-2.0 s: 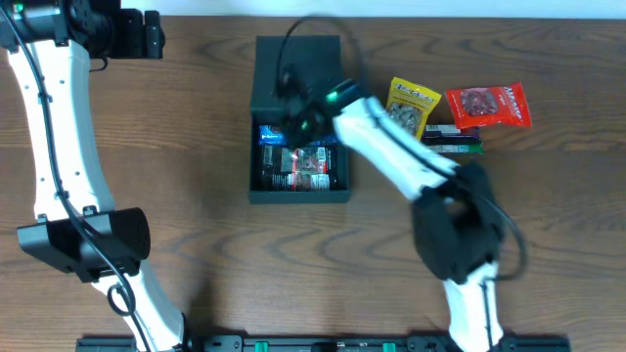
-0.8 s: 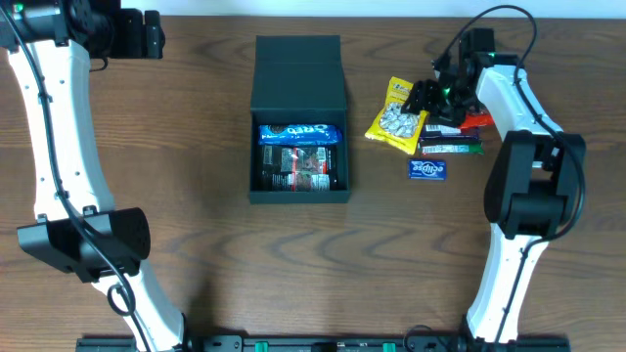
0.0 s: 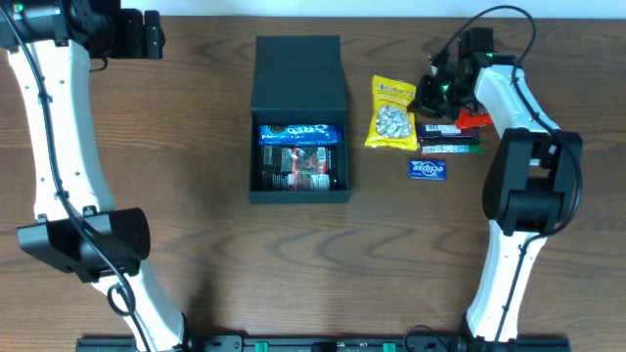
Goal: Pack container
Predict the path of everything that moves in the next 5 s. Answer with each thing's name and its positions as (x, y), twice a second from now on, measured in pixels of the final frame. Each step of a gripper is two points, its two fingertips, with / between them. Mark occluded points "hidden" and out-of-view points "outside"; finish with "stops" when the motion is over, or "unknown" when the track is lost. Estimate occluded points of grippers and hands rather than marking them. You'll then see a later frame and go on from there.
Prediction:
yellow candy bag: (394, 112) (391, 42) (307, 110) (307, 140) (299, 165) stops
robot's right gripper: (410, 108)/(410, 108) (402, 32)/(402, 32) (315, 106)/(315, 106) (317, 132)/(317, 132) (300, 166)/(302, 161) (286, 155)/(301, 126) (298, 154)/(298, 154) (300, 159)/(300, 159) (392, 44)/(424, 38) (469, 87)/(499, 114) (484, 99)/(503, 132)

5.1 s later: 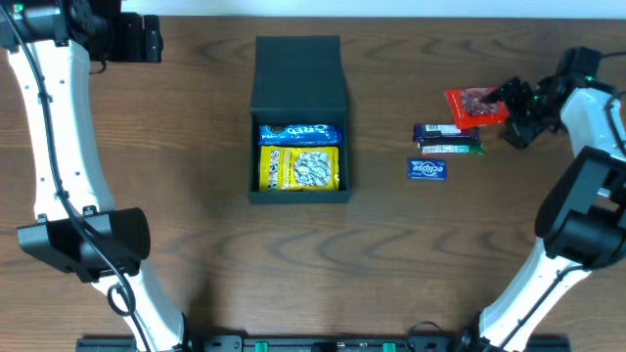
red candy bag: (488, 106) (488, 106) (484, 101) (457, 82) (342, 52) (298, 101) (283, 141) (296, 146) (300, 149) (298, 151) (297, 153)
robot's left gripper: (107, 39)/(161, 42) (107, 38)/(161, 41) (107, 38)/(161, 41) (107, 38)/(161, 41) (97, 33)/(153, 39) (79, 35)/(136, 37) (50, 43)/(103, 35) (58, 39)/(110, 31) (63, 37)/(114, 30) stops
robot's right gripper: (483, 100)/(500, 132) (488, 97)/(499, 124) (486, 107)/(489, 115) (484, 72)/(485, 72) (325, 64)/(325, 64) (304, 101)/(305, 101) (300, 129)/(300, 129) (309, 142)/(309, 143) (304, 156)/(304, 157) (270, 112)/(285, 148) (260, 121)/(294, 122)

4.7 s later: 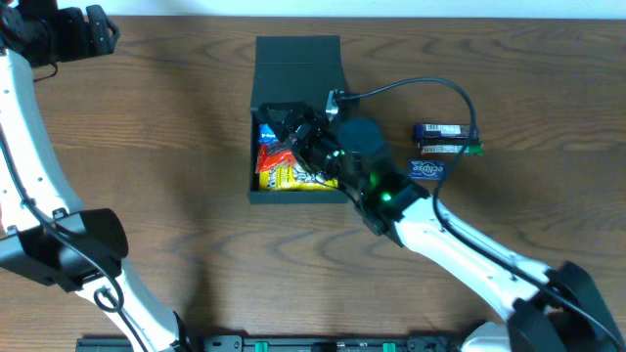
robot's right gripper: (260, 110)/(280, 135) (287, 139)/(308, 136) (306, 166)/(309, 165) (304, 150)/(306, 149) (297, 125)/(297, 125) (304, 158)/(304, 158) (306, 175)/(306, 175) (287, 125)/(287, 125) (296, 126)/(296, 126) (299, 133)/(299, 133) (303, 148)/(303, 148)

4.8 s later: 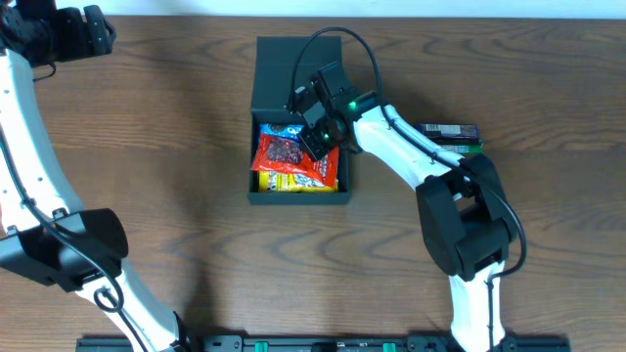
robot's left gripper: (60, 36)/(112, 30) (59, 37)/(111, 30) (56, 35)/(109, 29) (56, 35)/(109, 28) (68, 32)/(121, 27) (165, 47)/(202, 46) (189, 65)/(224, 58) (193, 64)/(229, 57) stops
robot's right gripper: (304, 146)/(304, 146) (293, 143)/(293, 143) (293, 162)/(293, 162) (296, 170)/(296, 170) (280, 127)/(280, 127) (309, 97)/(309, 97) (326, 92)/(326, 92) (425, 85)/(447, 98) (419, 81)/(443, 110) (423, 107)/(440, 137) (429, 115)/(444, 143)

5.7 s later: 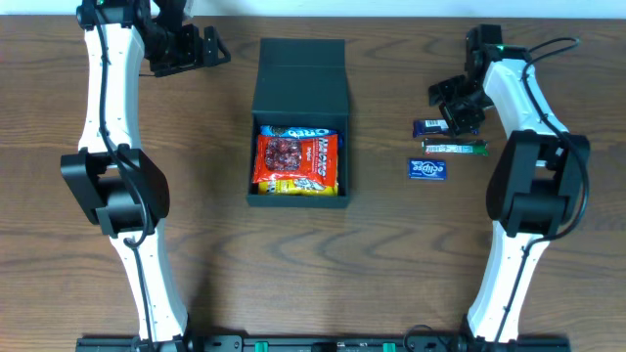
dark blue chocolate bar: (446, 127) (445, 125) (444, 124) (442, 123) (442, 123) (401, 74) (357, 73) (325, 94) (301, 118) (296, 125) (296, 128)
robot's left gripper: (193, 64)/(230, 57) (193, 64)/(230, 57) (192, 64)/(230, 57) (193, 64)/(230, 57) (193, 64)/(230, 57) (192, 64)/(230, 57) (190, 64)/(228, 58) (164, 70)/(203, 61) (143, 70)/(182, 59) stops
robot's right gripper: (434, 105)/(446, 133) (435, 109)/(445, 132) (434, 115)/(443, 133) (435, 119)/(441, 130) (436, 124)/(440, 131) (406, 73)/(412, 76) (360, 75)/(365, 75) (299, 123)/(301, 117) (298, 122)/(298, 116) (299, 129)/(299, 124) (296, 136)/(299, 109)

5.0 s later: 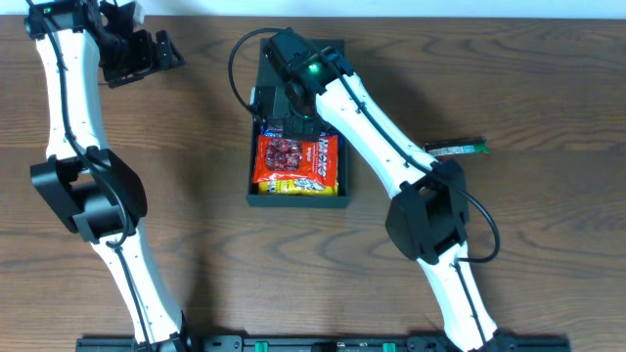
robot's left gripper: (144, 72)/(182, 61) (144, 73)/(182, 61) (144, 73)/(182, 61) (144, 73)/(182, 61) (143, 71)/(182, 60) (144, 73)/(182, 61) (142, 66)/(180, 55) (141, 62)/(180, 52) (148, 63)/(186, 55) (168, 64)/(205, 64) (169, 66)/(205, 66)
robot's right gripper: (296, 136)/(299, 109) (287, 121)/(287, 121) (289, 125)/(289, 125) (316, 87)/(316, 87) (380, 105)/(417, 114) (423, 109)/(461, 130) (426, 127)/(463, 152) (438, 119)/(458, 151) (438, 138)/(454, 168) (443, 136)/(455, 162) (444, 144)/(451, 157)

